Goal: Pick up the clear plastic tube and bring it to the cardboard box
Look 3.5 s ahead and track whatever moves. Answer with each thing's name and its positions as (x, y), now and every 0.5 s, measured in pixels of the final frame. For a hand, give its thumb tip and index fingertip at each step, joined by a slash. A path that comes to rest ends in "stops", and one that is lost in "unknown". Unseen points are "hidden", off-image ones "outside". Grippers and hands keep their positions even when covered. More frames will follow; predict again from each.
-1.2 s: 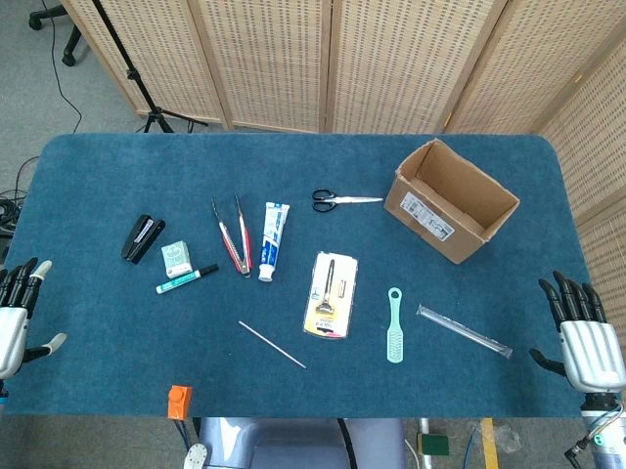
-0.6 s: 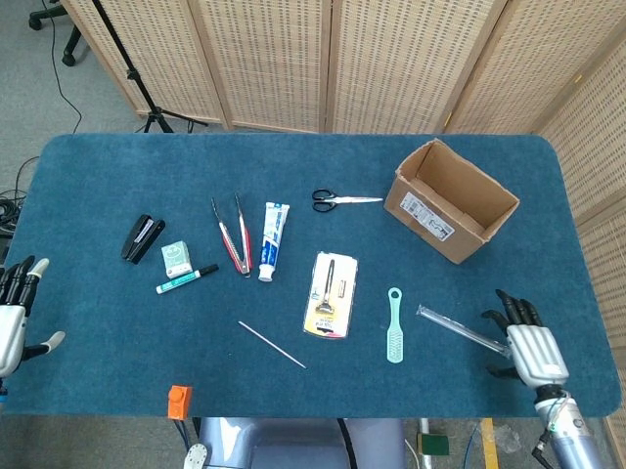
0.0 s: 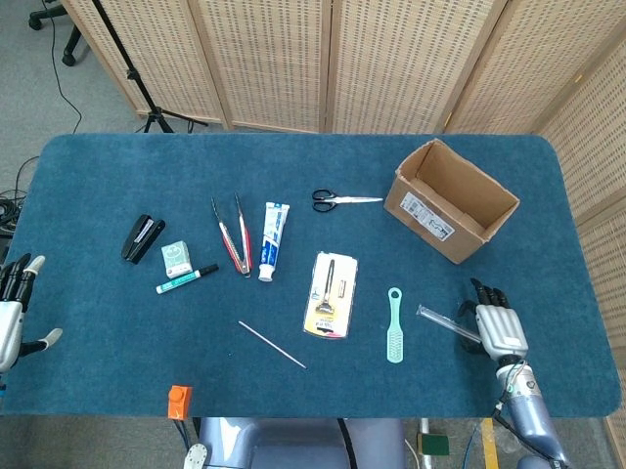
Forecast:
clear plastic tube: (465, 331) (465, 331) (465, 331) (467, 329) (472, 320) (492, 275) (518, 196) (526, 175)
right robot hand: (464, 343)/(458, 316) (461, 340)/(456, 319) (460, 336)/(457, 320) (463, 334)/(460, 321) (469, 327)/(466, 315) (487, 283)/(485, 271) (509, 205)/(508, 193) (509, 187)/(508, 176)

